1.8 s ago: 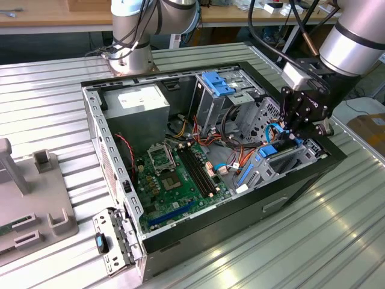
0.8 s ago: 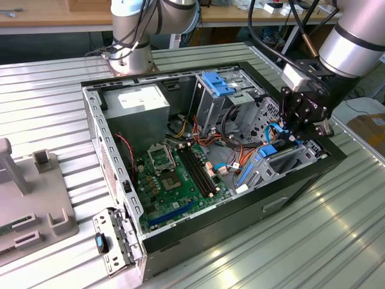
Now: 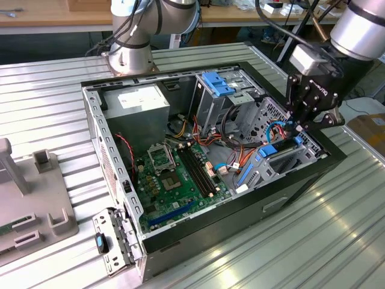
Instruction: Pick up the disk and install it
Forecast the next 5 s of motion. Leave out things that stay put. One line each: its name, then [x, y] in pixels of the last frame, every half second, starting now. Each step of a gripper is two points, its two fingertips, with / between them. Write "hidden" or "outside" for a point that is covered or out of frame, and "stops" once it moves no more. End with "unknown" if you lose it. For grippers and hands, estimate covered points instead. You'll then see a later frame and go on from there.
blue SATA cable: [275, 124] [276, 123] [276, 123] [276, 123] [276, 123] [277, 126] [279, 128] [281, 130] [280, 128] stops
gripper: [289, 128]/[294, 133] [293, 123]/[297, 129] [291, 124]/[295, 130] [290, 124]/[294, 129] [290, 124]/[294, 129] [290, 124]/[294, 129] [290, 124]/[294, 129] [303, 120]/[307, 125] [304, 118]/[308, 123] stops

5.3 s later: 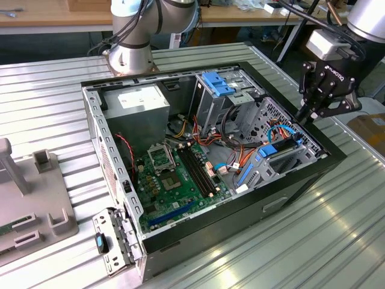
gripper: [303, 117]/[307, 122] [302, 117]/[306, 122] [302, 118]/[307, 123] [301, 118]/[305, 123] [294, 121]/[299, 127] [296, 124]/[300, 129] [296, 124]/[300, 130] [293, 121]/[303, 133] [294, 120]/[308, 137] [294, 126]/[309, 143] [295, 129]/[307, 142]

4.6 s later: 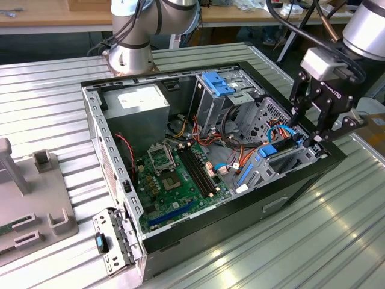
gripper: [294, 126]/[309, 144] [296, 130]/[305, 141] [299, 135]/[302, 137] [298, 133]/[300, 136] [297, 132]/[299, 135] [296, 133]/[298, 135] [291, 128]/[293, 130] [289, 130]/[291, 133] [287, 132]/[289, 134] [285, 134]/[287, 136] [284, 133]/[286, 136]

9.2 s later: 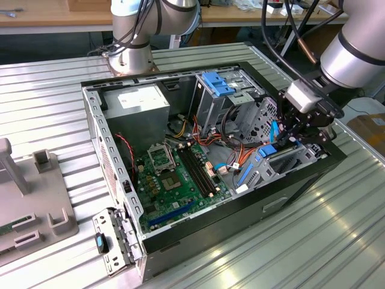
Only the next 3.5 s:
gripper: [281, 138]/[283, 140] [280, 139]/[282, 141] [280, 139]/[282, 141] [279, 138]/[283, 142] [280, 134]/[286, 141] [289, 120]/[296, 128] [286, 115]/[293, 123] [287, 114]/[294, 121]

